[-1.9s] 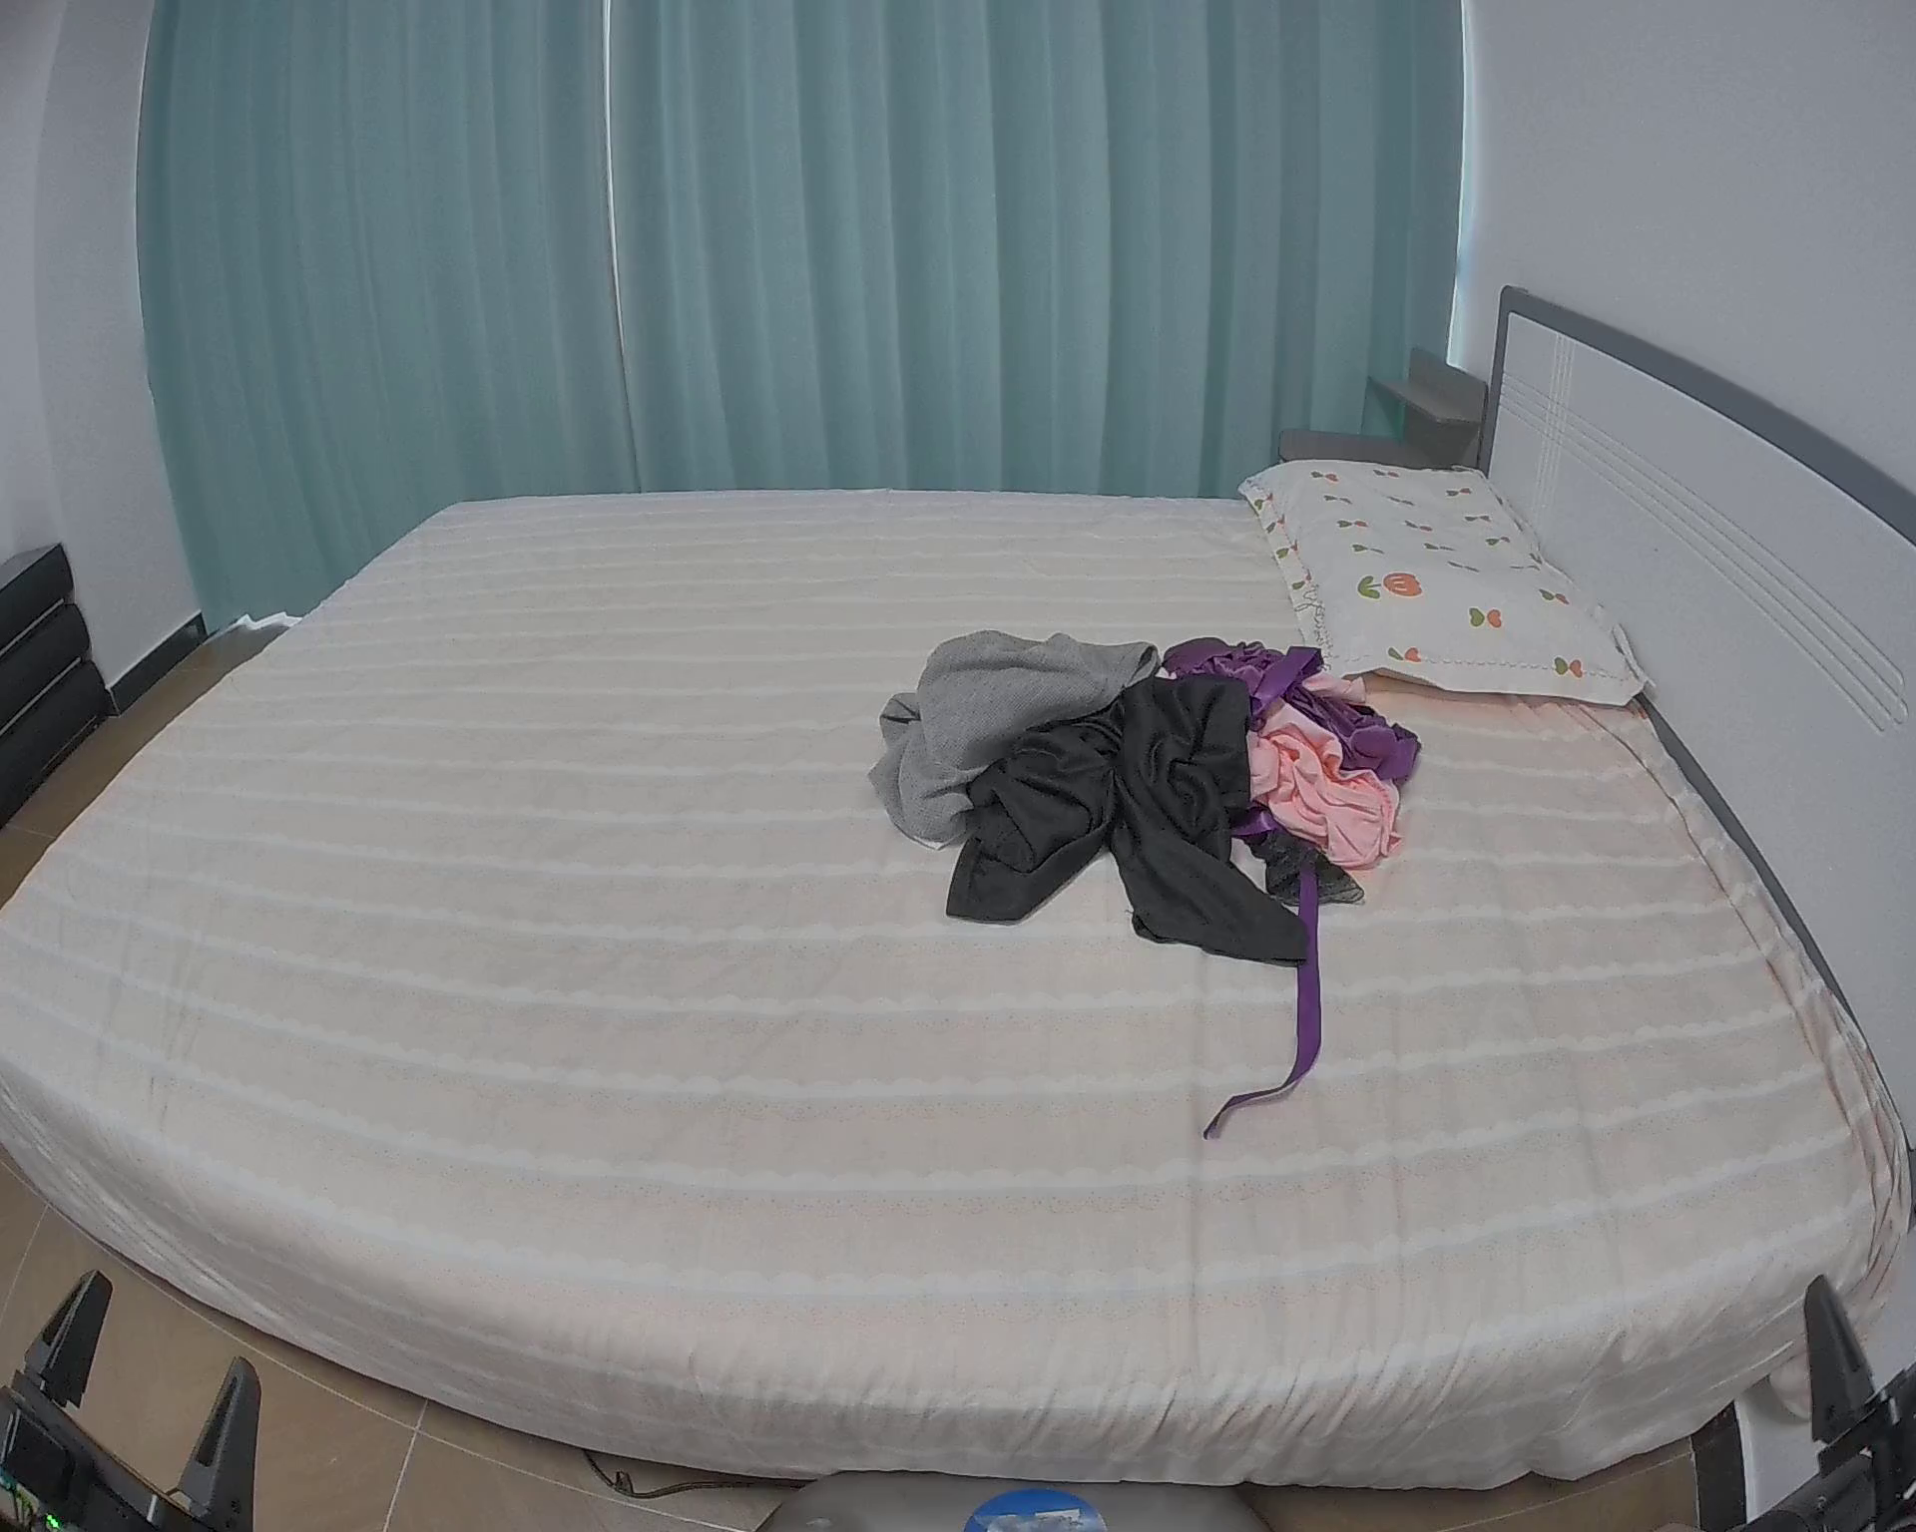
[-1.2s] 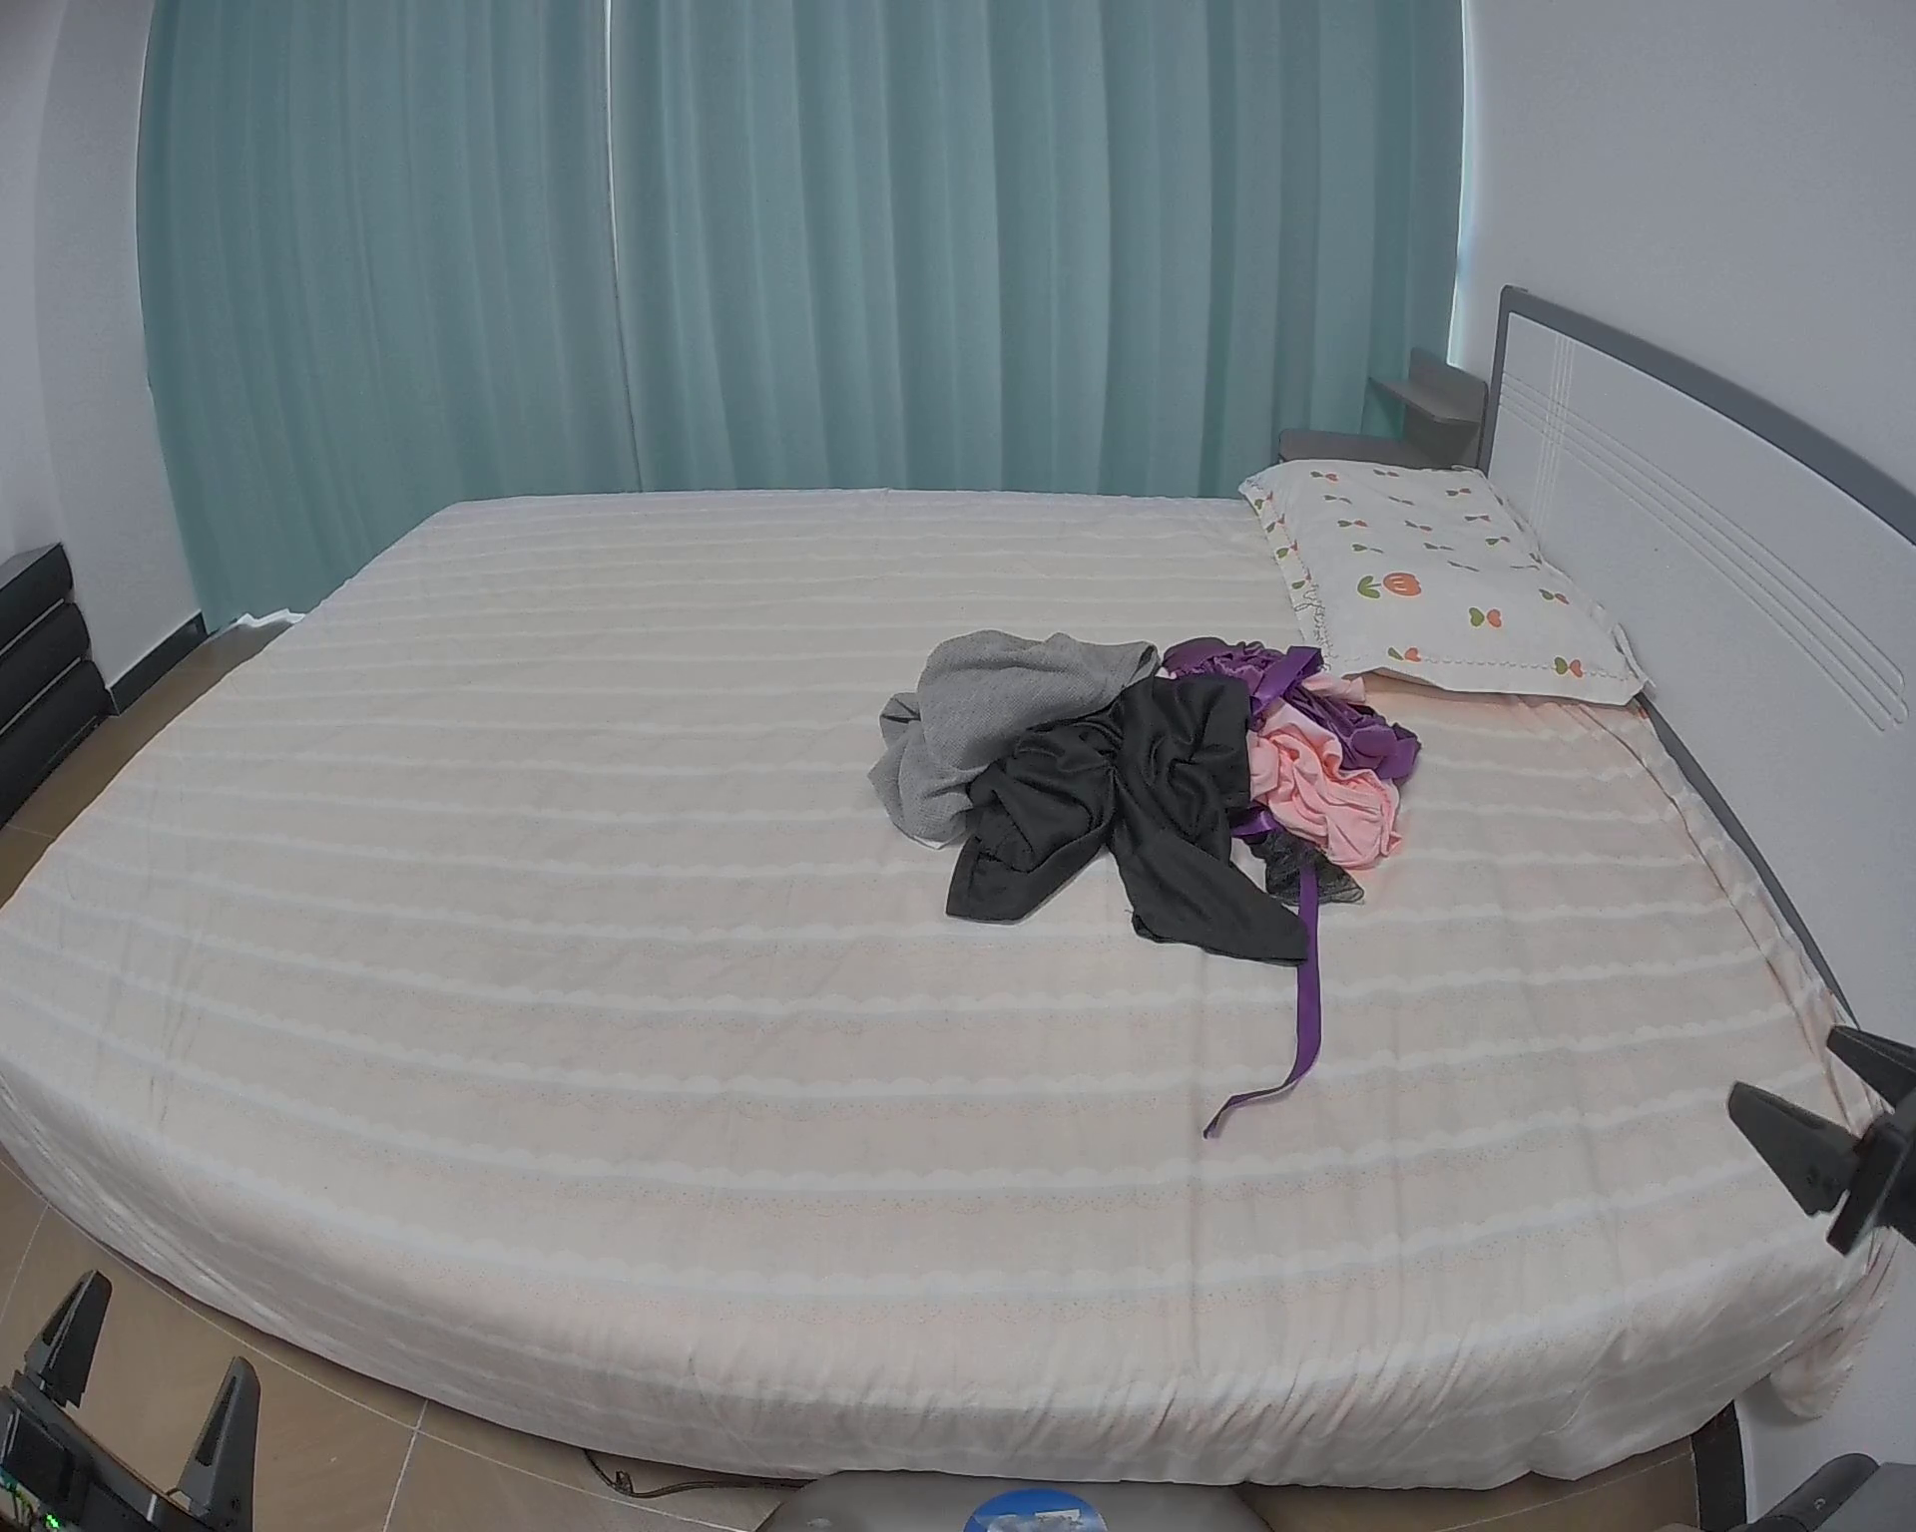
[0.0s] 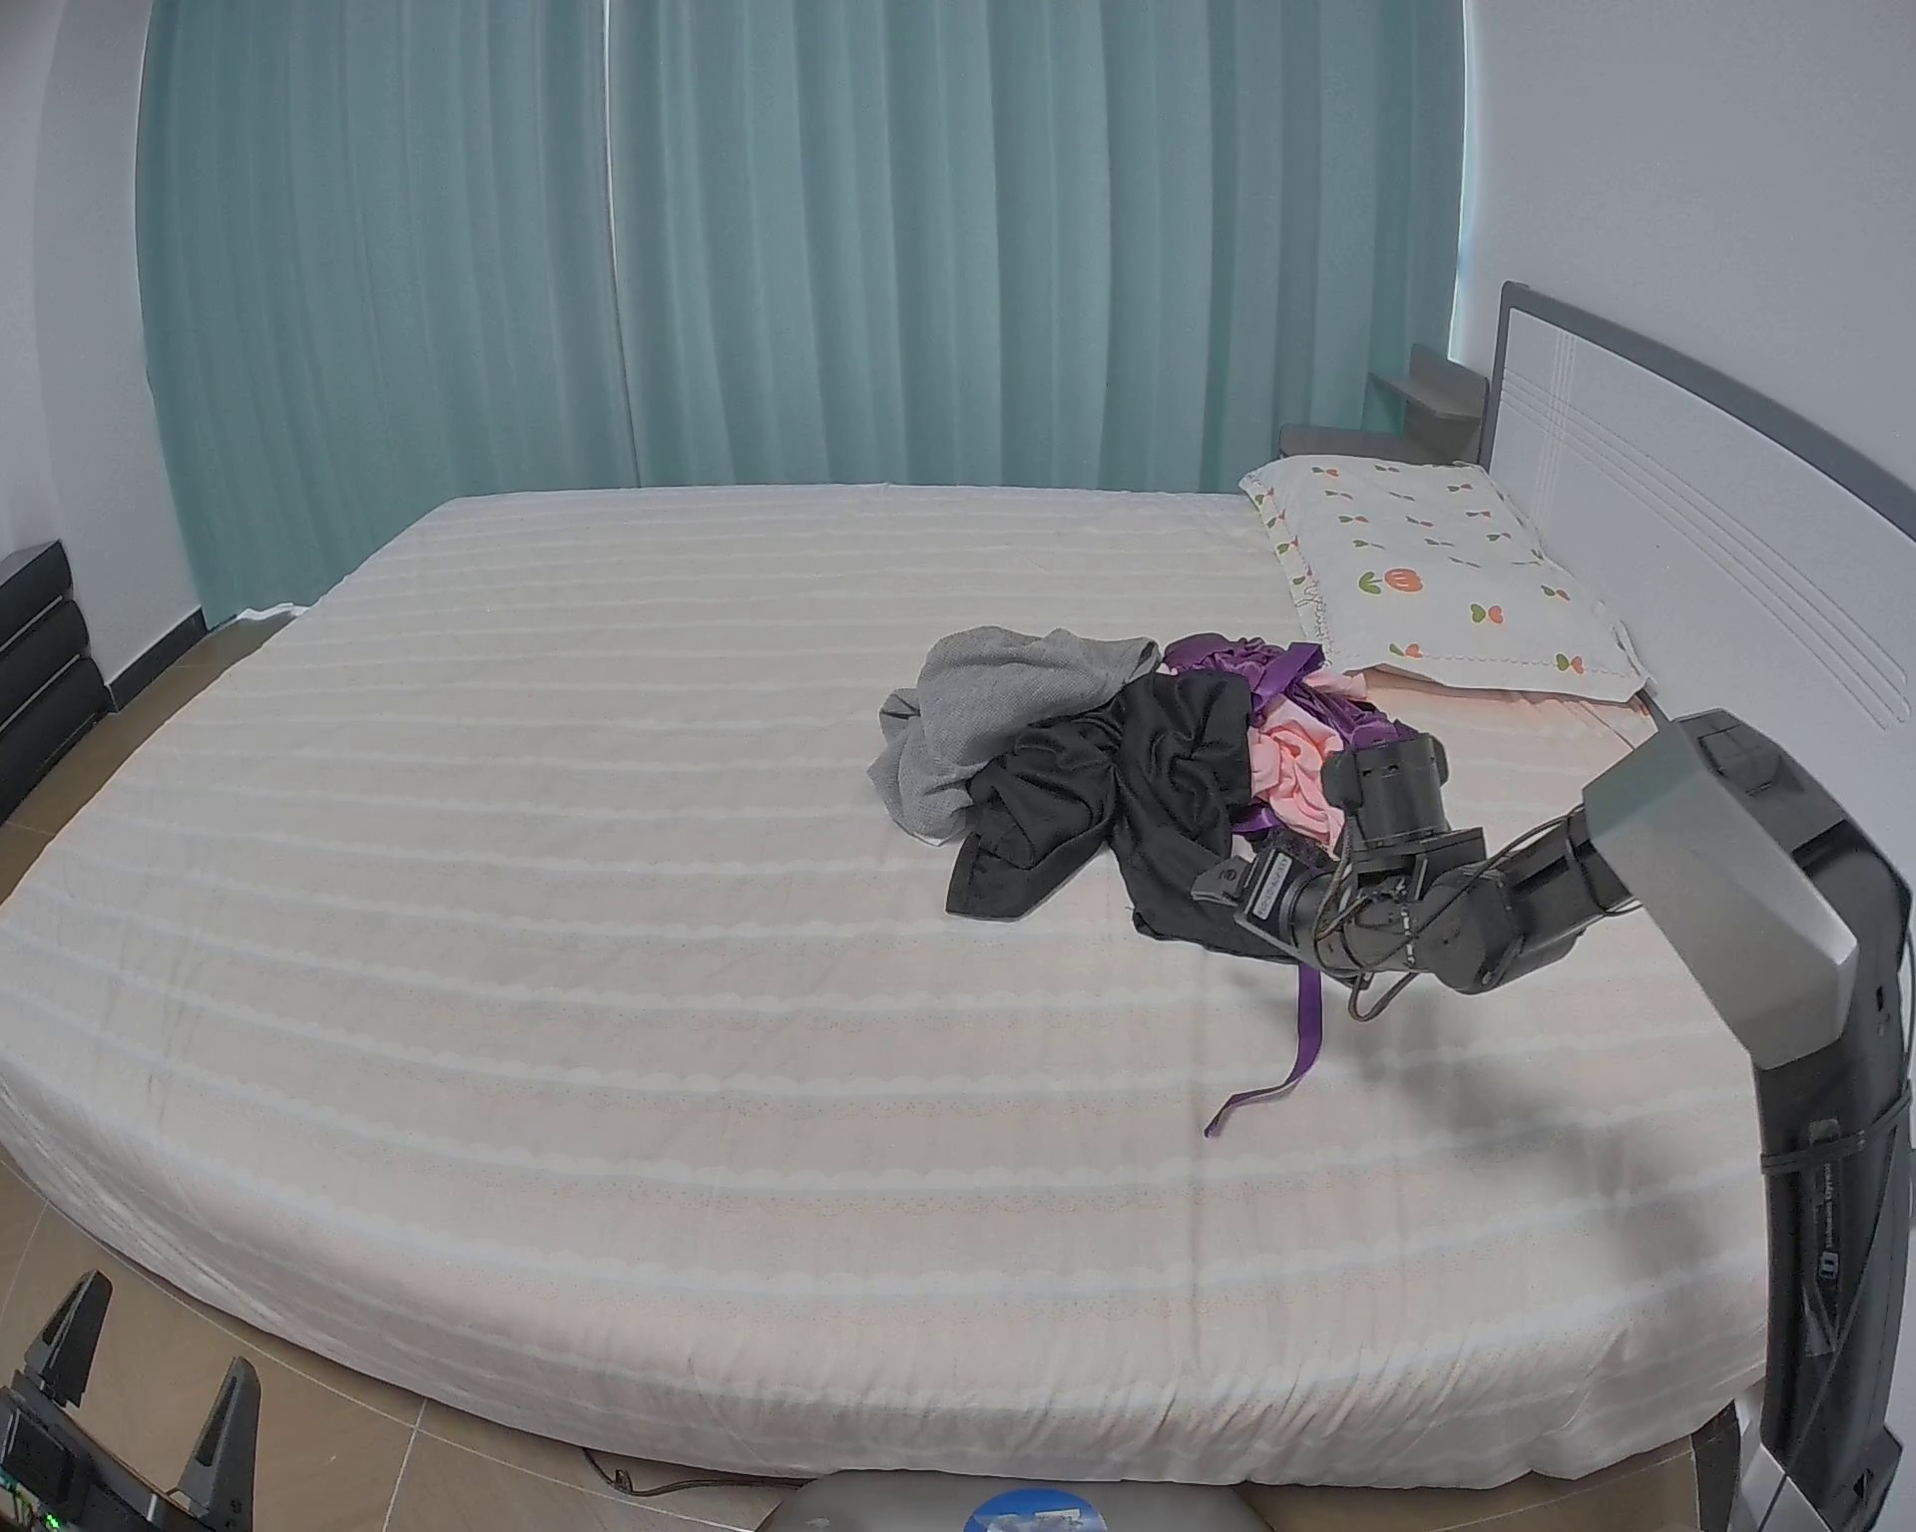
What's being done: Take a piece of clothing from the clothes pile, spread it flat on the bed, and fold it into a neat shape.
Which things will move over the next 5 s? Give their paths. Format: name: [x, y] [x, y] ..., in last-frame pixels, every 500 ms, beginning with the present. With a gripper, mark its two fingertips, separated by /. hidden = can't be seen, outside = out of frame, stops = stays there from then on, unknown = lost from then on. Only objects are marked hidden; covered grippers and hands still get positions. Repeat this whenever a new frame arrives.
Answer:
black T-shirt: [1132, 808] [1132, 808] [1132, 808] [1130, 806] [1137, 815] [1166, 850] [1204, 860] [1257, 832] stops
robot's left gripper: [108, 1280]/[246, 1365] [108, 1280]/[246, 1365] [108, 1280]/[246, 1365] [108, 1280]/[246, 1365] [108, 1280]/[246, 1365] [108, 1280]/[247, 1365] [105, 1275]/[245, 1363] [63, 1118]/[169, 1200] [358, 1100]/[489, 1167] [671, 1110]/[816, 1159] [888, 1069]/[1022, 1103]
robot's right gripper: [1206, 897]/[1305, 956] [1184, 922]/[1275, 987] [1190, 904]/[1274, 970] [1230, 918]/[1235, 923] [1228, 944]/[1233, 950] [1249, 912]/[1254, 918] [1318, 703]/[1323, 709] [1350, 524]/[1354, 532] [1337, 497]/[1341, 506] [1327, 502]/[1331, 510] [1321, 469]/[1325, 478]

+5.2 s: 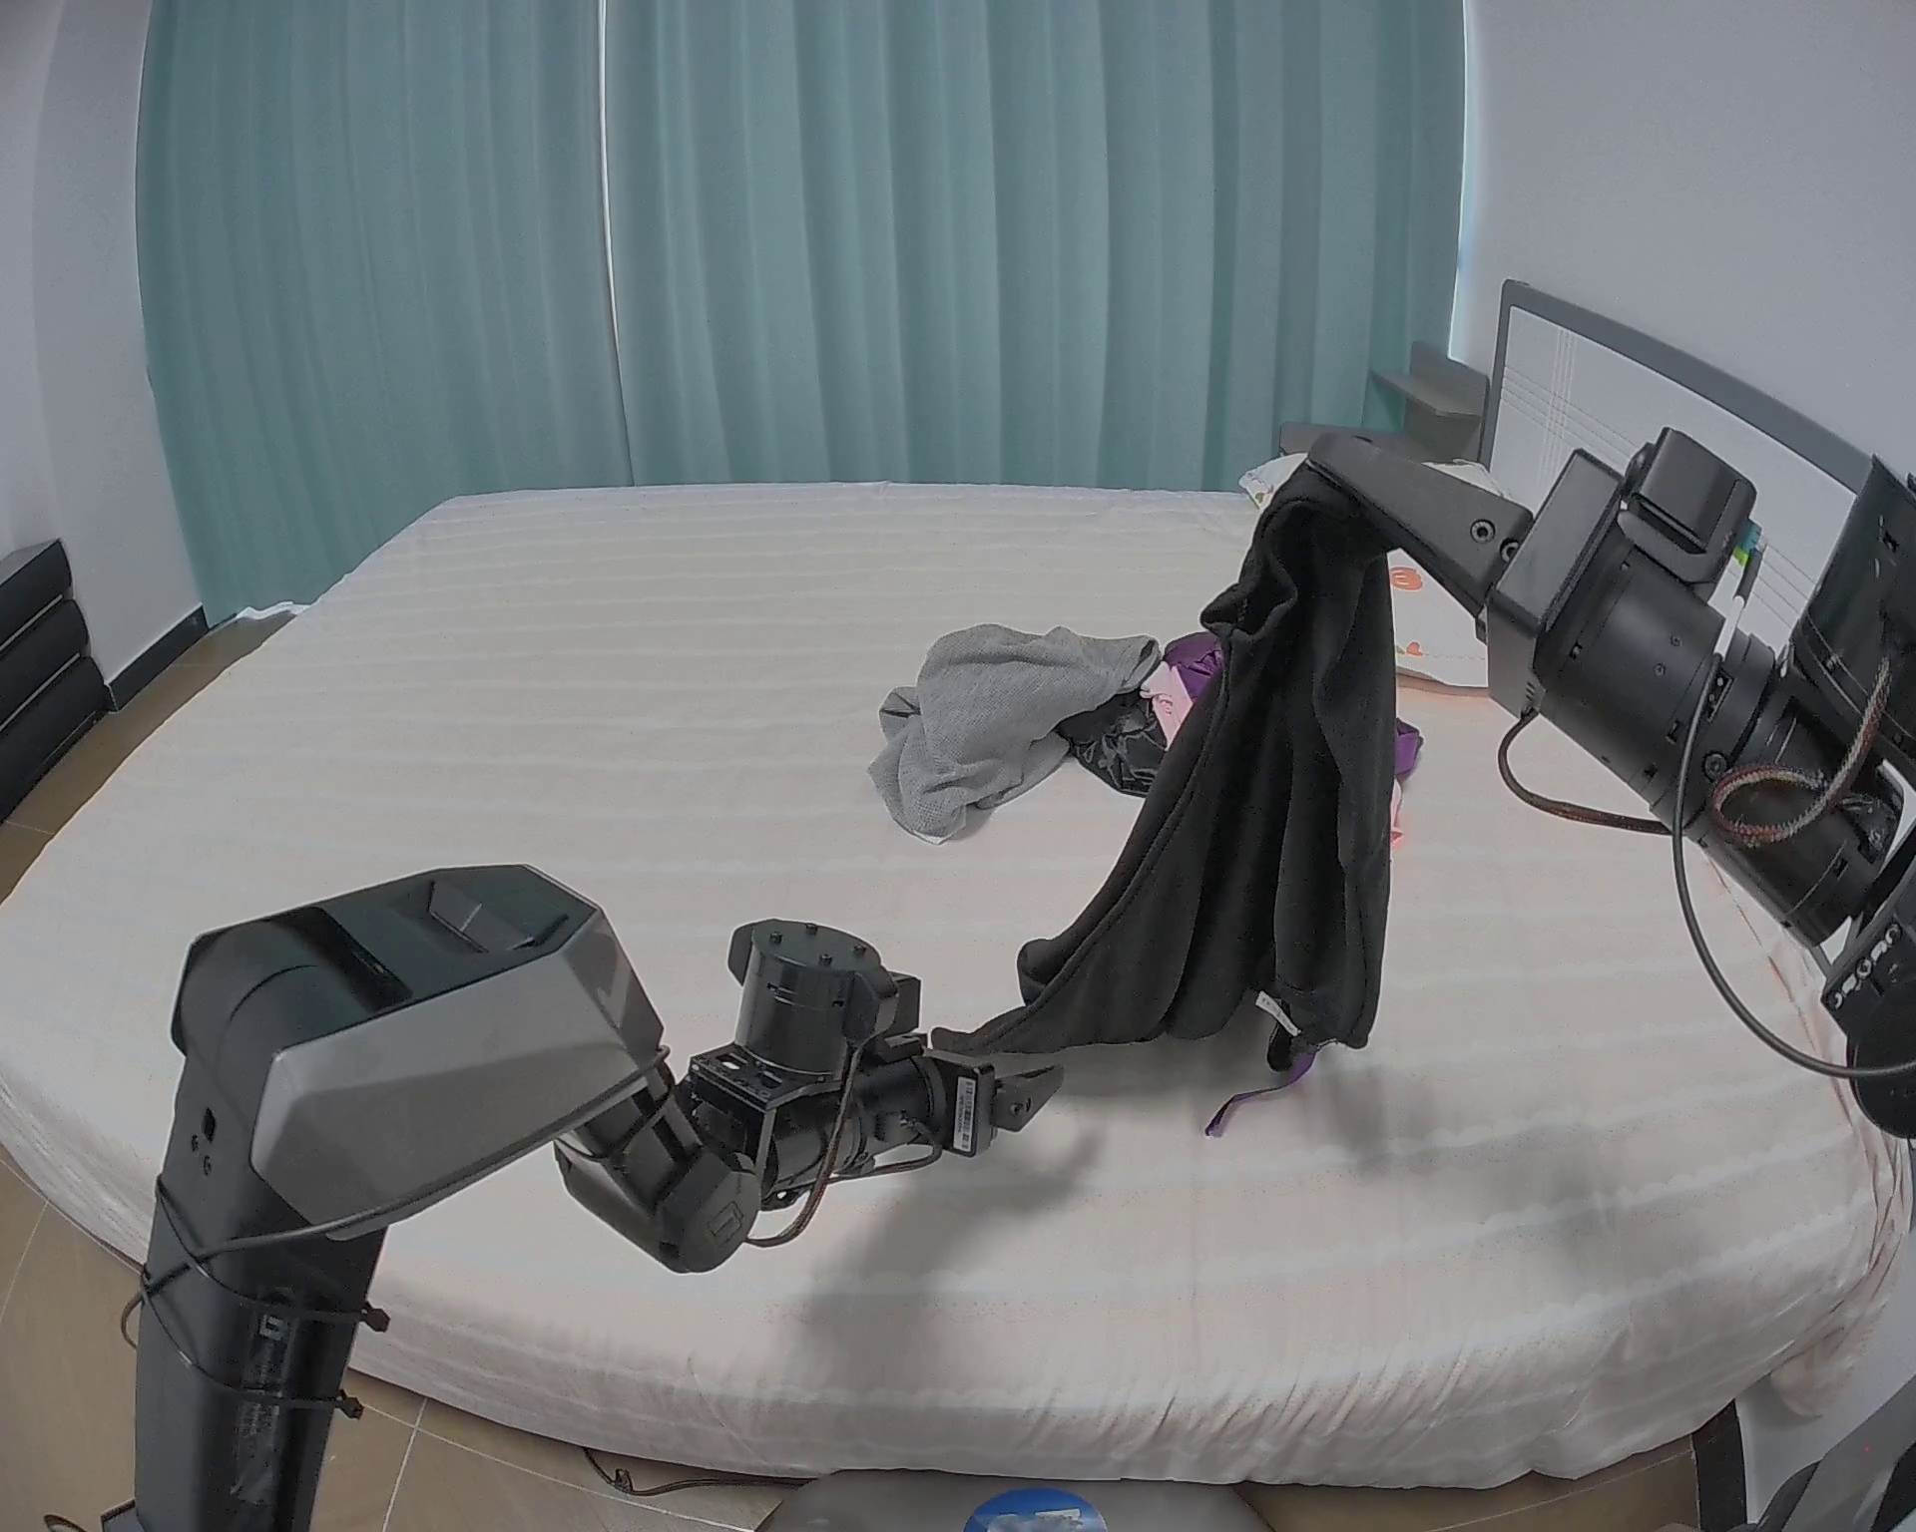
black T-shirt: [1248, 829] [1250, 854] [1245, 931] [1166, 975] [1087, 1020] [1072, 1053] [1062, 1021] [1069, 1008] [1115, 995] [1153, 1002] [1163, 1004]
robot's left gripper: [920, 1043]/[1049, 1073] [990, 1073]/[997, 1073] [902, 955]/[909, 953] [713, 707]/[720, 701] [750, 917]/[756, 911] [761, 1041]/[767, 1036] [759, 1048]/[765, 1042] [752, 1025]/[758, 1019] [739, 1006]/[746, 1000] [727, 988]/[733, 981] [716, 986]/[722, 979]
robot's right gripper: [1321, 461]/[1325, 470] [1345, 461]/[1348, 469] [1342, 573]/[1347, 580] [1380, 476]/[1384, 484] [1268, 814]/[1273, 822] [1272, 867]/[1276, 875] [1277, 870]/[1281, 878] [1286, 860]/[1290, 868] [1323, 836]/[1328, 843] [1331, 824]/[1336, 831] [1331, 822]/[1335, 829]

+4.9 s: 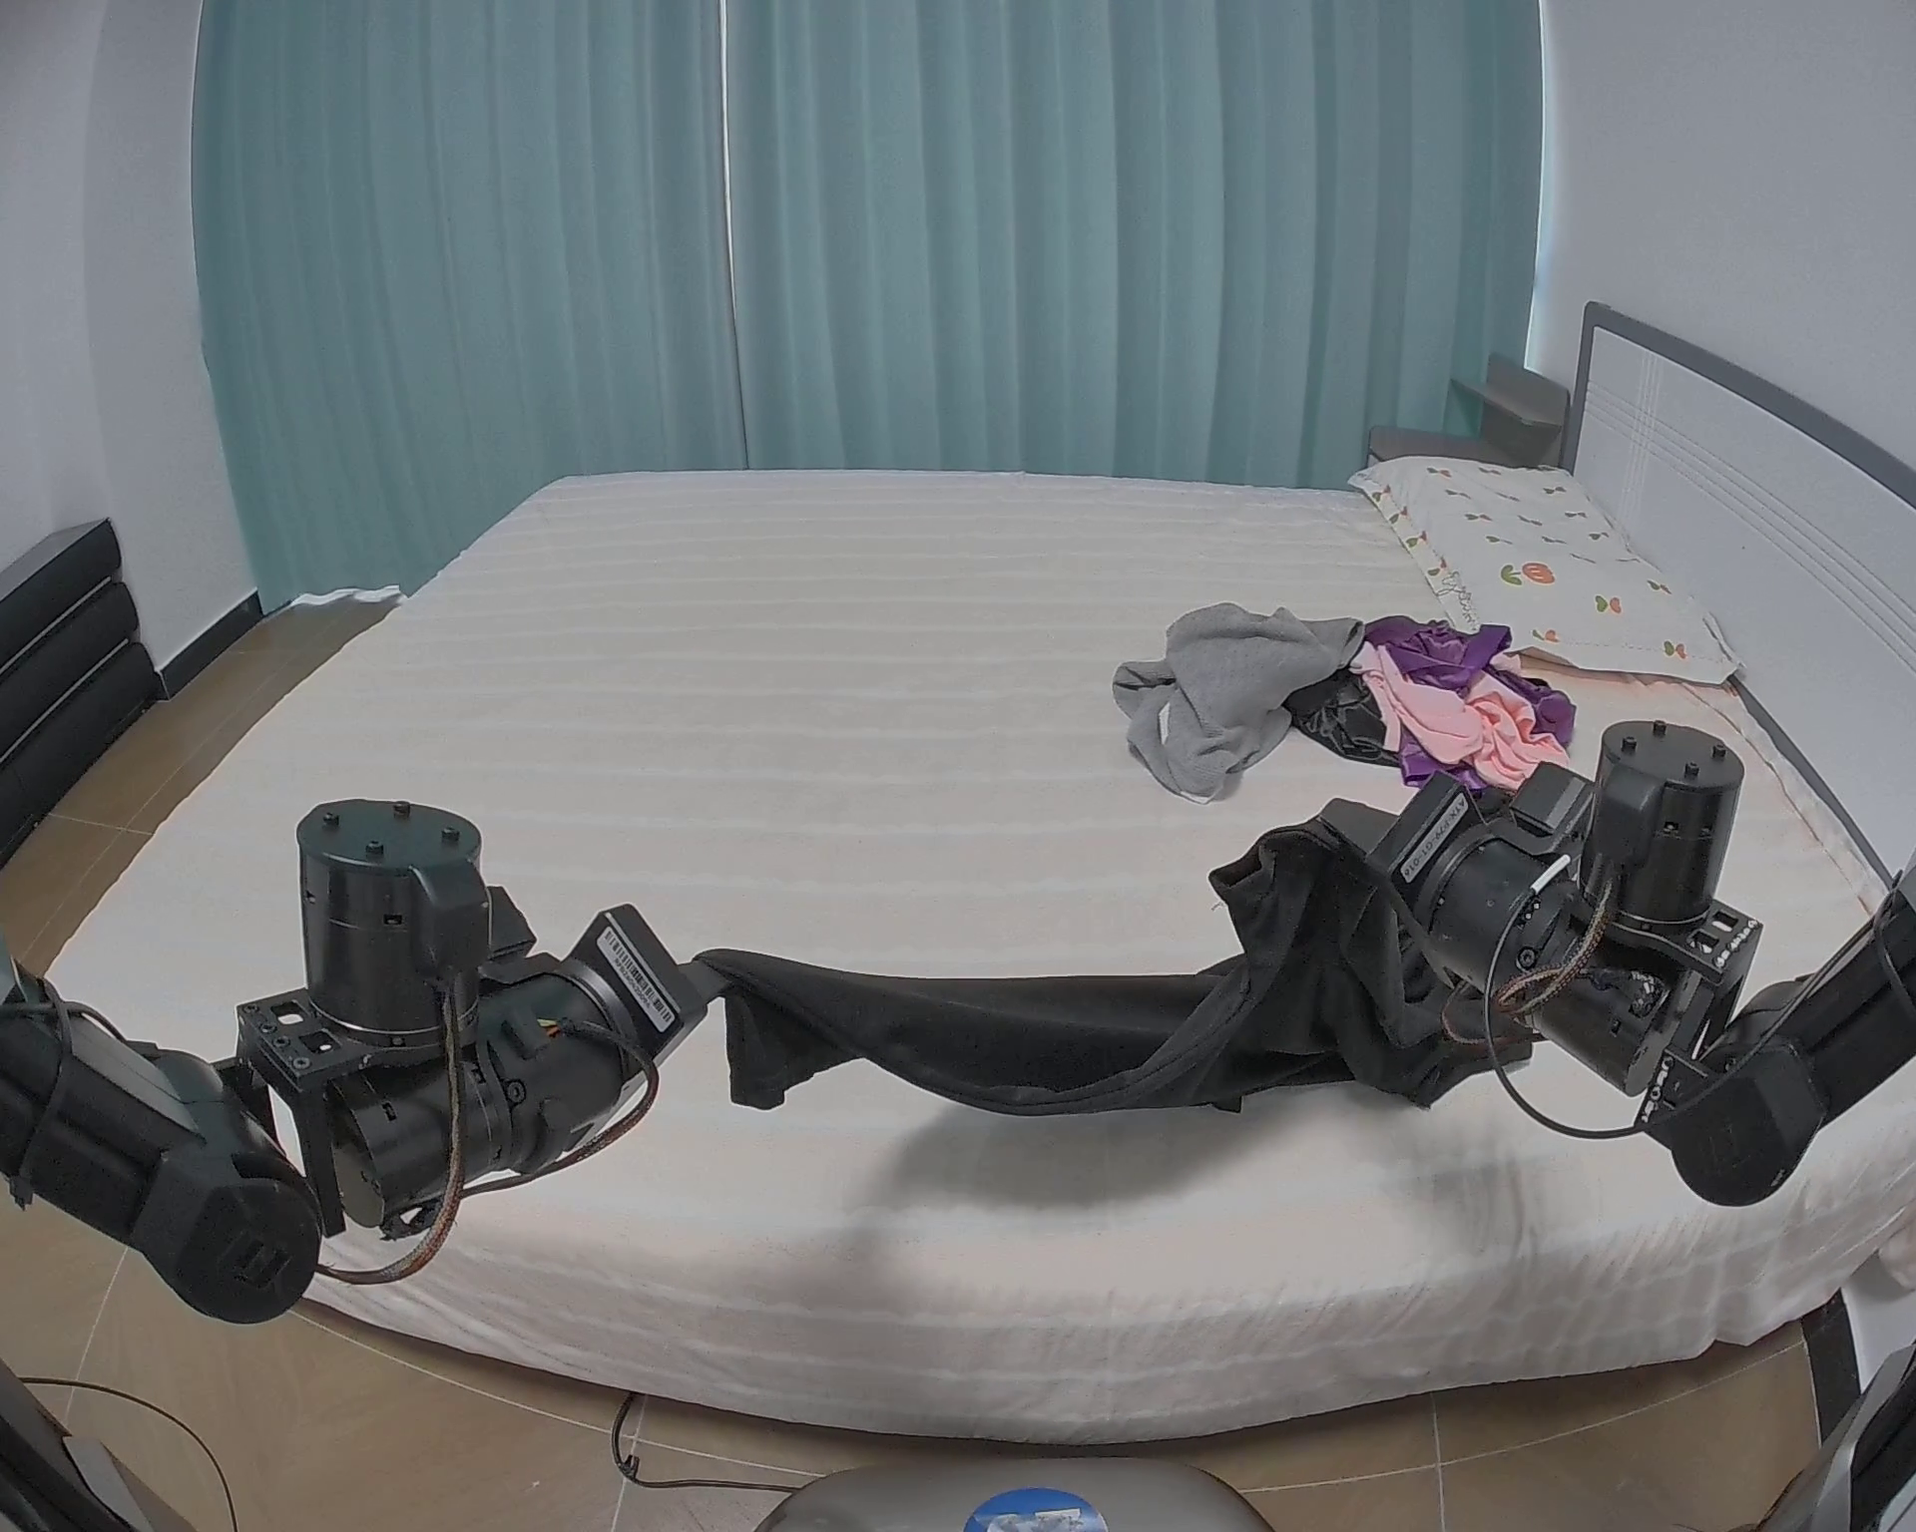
black T-shirt: [1161, 1002] [1168, 1008] [1165, 1014] [1160, 1013] [1155, 1012] [1141, 944] [1094, 877] [1096, 935] [1083, 1049] [1069, 1117] [1059, 1142]
robot's left gripper: [716, 986]/[722, 979] [712, 983]/[718, 977] [690, 966]/[695, 959] [684, 984]/[689, 977] [647, 1005]/[653, 998] [534, 836]/[539, 826] [596, 616]/[601, 605] [684, 625]/[689, 616] [741, 748]/[746, 741] [782, 828]/[787, 821] [748, 960]/[826, 863]
robot's right gripper: [1331, 822]/[1336, 829] [1331, 805]/[1335, 812] [1335, 800]/[1340, 808] [1392, 839]/[1397, 847] [1502, 837]/[1505, 844] [1736, 572]/[1736, 583] [1631, 434]/[1634, 445] [1473, 480]/[1477, 489] [1399, 619]/[1404, 626] [1357, 752]/[1363, 758] [1313, 814]/[1382, 894]

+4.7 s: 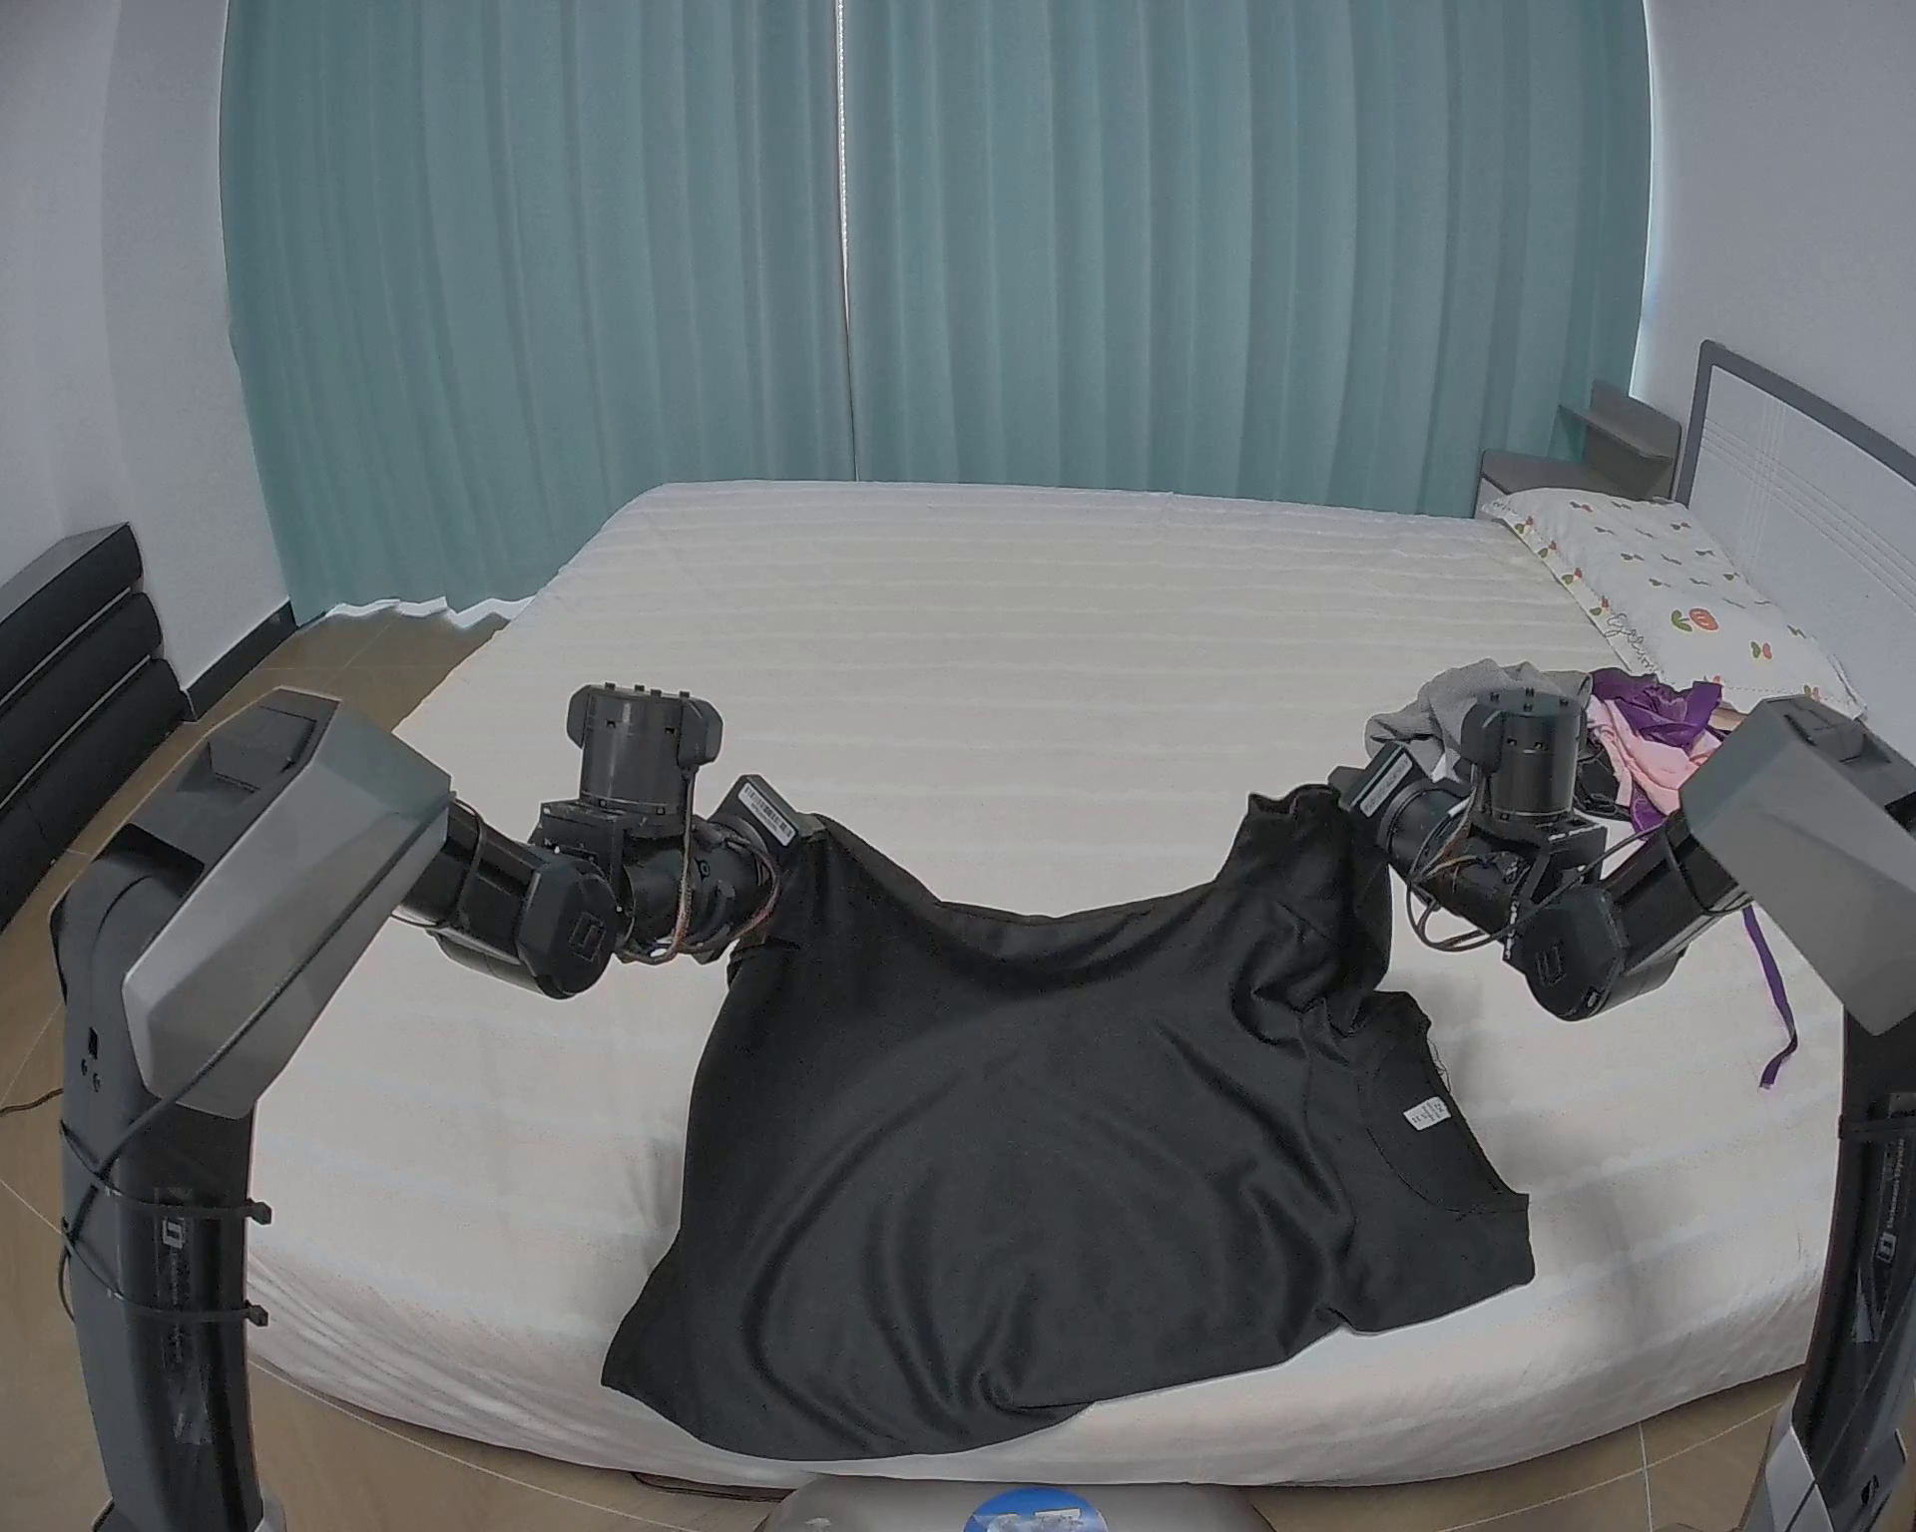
robot's left gripper: [777, 884]/[815, 834] [709, 951]/[774, 845] [671, 993]/[730, 884] [671, 1032]/[719, 909] [664, 1039]/[713, 917] [665, 1039]/[714, 917] [667, 1029]/[714, 907] [670, 1015]/[717, 893] [677, 962]/[740, 859] [714, 959]/[783, 868] [740, 969]/[799, 903]
robot's right gripper: [1336, 788]/[1360, 815] [1344, 800]/[1409, 882] [1332, 872]/[1398, 951] [1312, 899]/[1380, 974] [1358, 881]/[1362, 886] [1380, 781]/[1383, 786] [1382, 729]/[1387, 736] [1363, 797]/[1426, 871] [1391, 821]/[1451, 900] [1389, 830]/[1448, 912] [1386, 841]/[1445, 922]

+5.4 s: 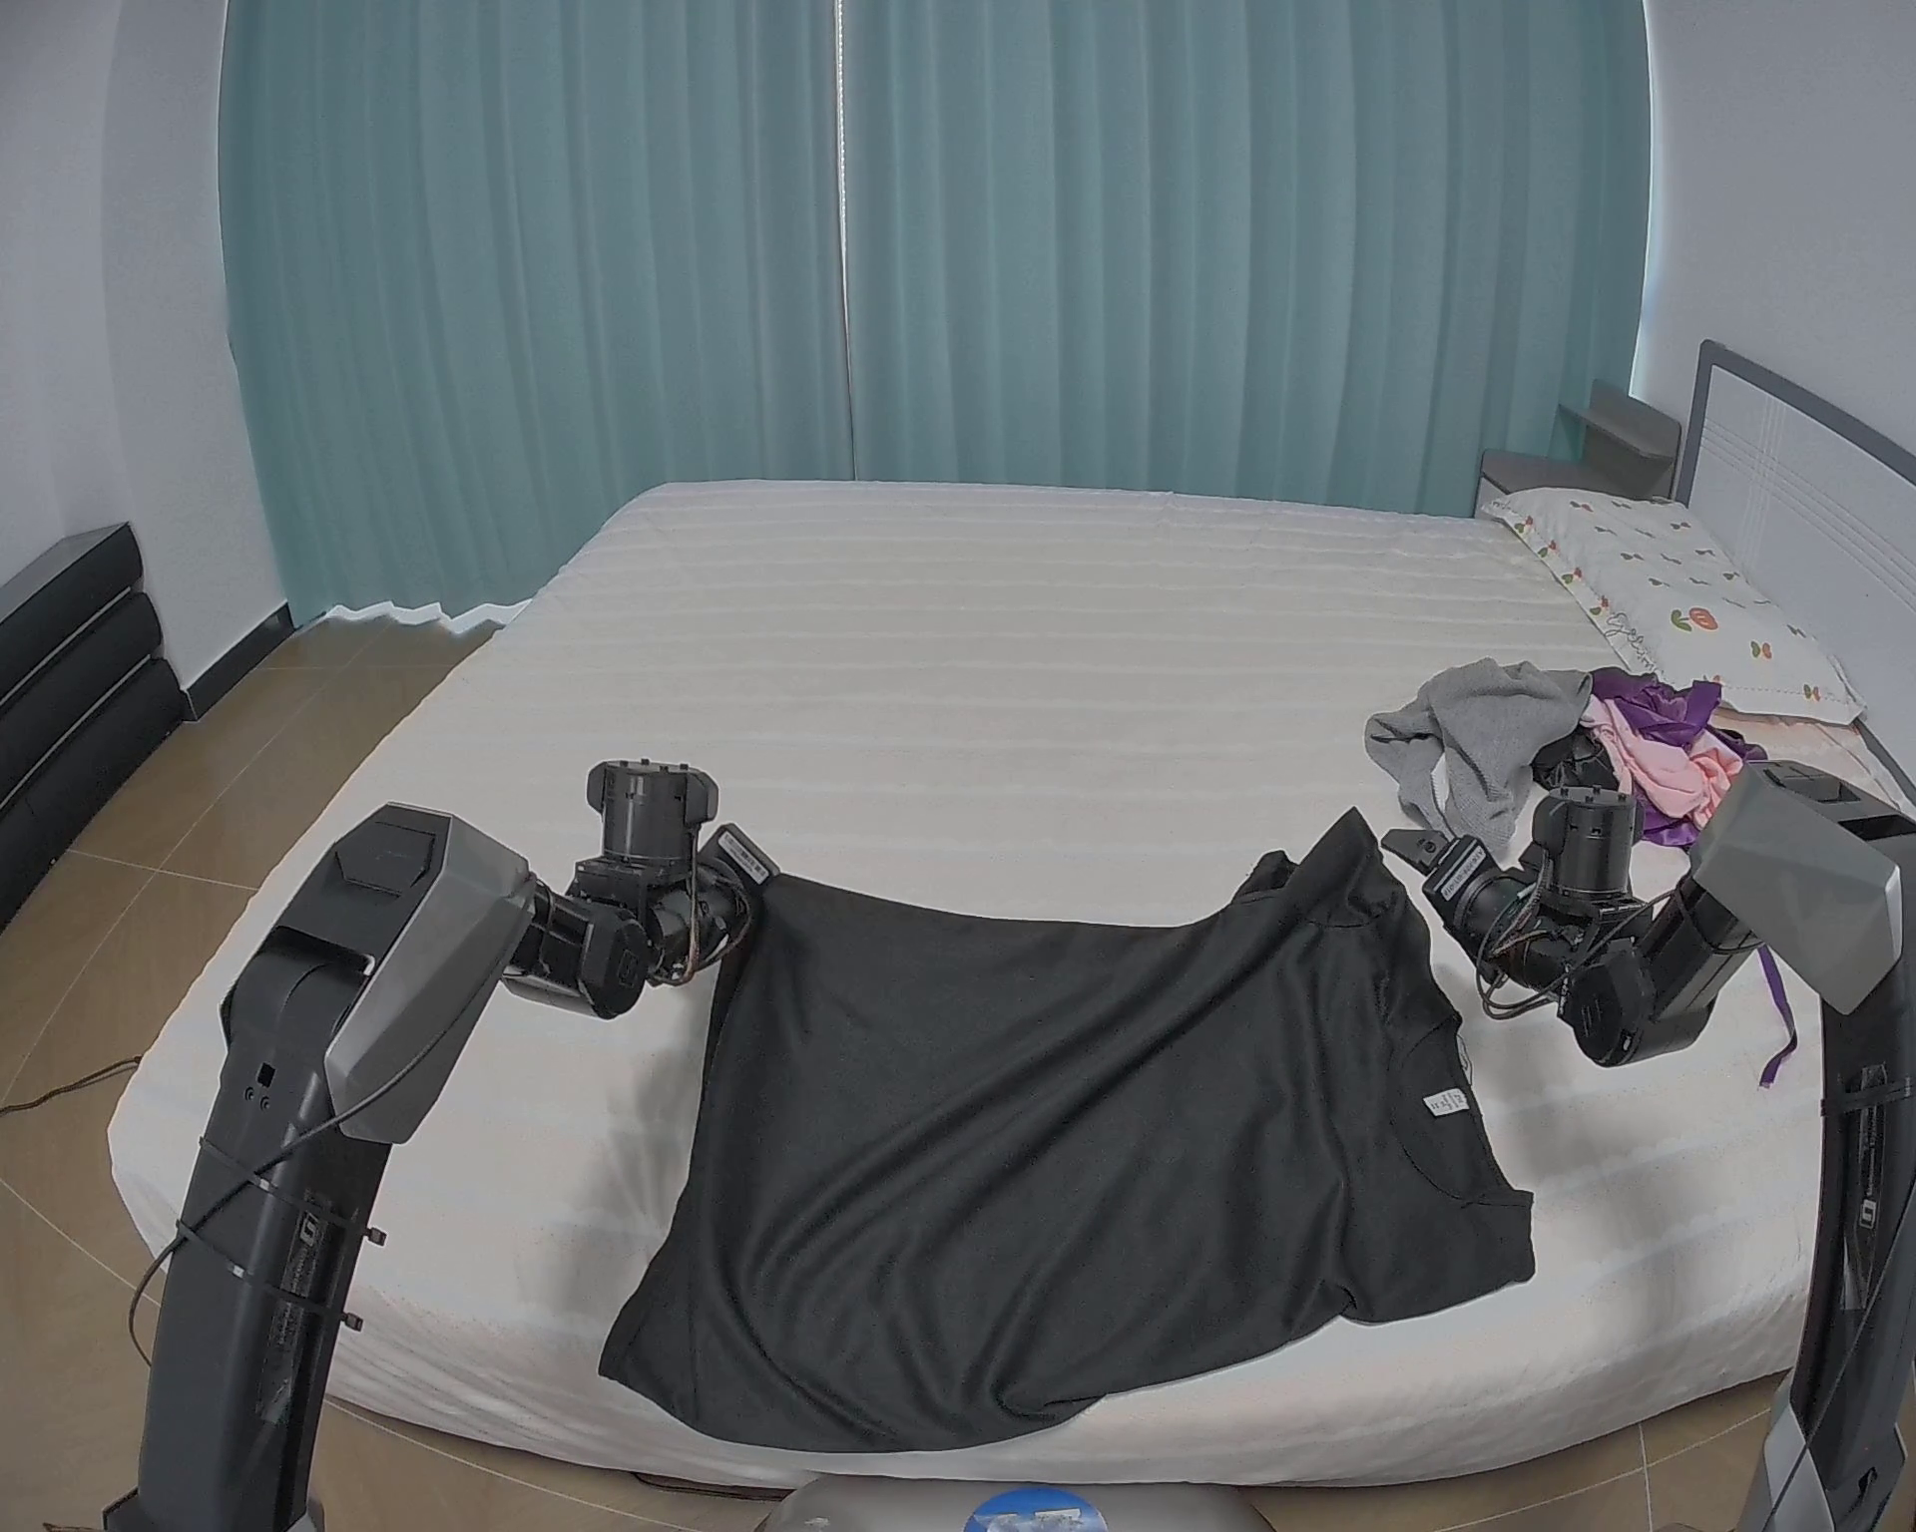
black T-shirt: [1069, 1140] [1032, 1089] [1025, 1078] [1033, 1084] [1040, 1091] [1042, 1082] [1041, 1051] [1027, 1019] [1005, 1019] [994, 1024] [984, 1028]
robot's left gripper: [741, 888]/[745, 883] [670, 767]/[674, 762] [667, 800]/[681, 781] [634, 934]/[703, 845] [603, 1059]/[674, 956] [599, 1159]/[669, 1040] [613, 1200]/[686, 1084] [620, 1197]/[690, 1076] [583, 1178]/[654, 1062] [529, 1211]/[609, 1112] [525, 1190]/[606, 1096]
robot's right gripper: [1391, 849]/[1449, 930] [1393, 849]/[1451, 929] [1388, 872]/[1446, 951] [1405, 894]/[1464, 975] [1433, 975]/[1495, 1055] [1449, 1044]/[1515, 1122] [1449, 1060]/[1514, 1139] [1450, 1063]/[1516, 1142] [1439, 1073]/[1505, 1150] [1435, 1080]/[1502, 1156] [1430, 1087]/[1498, 1162]

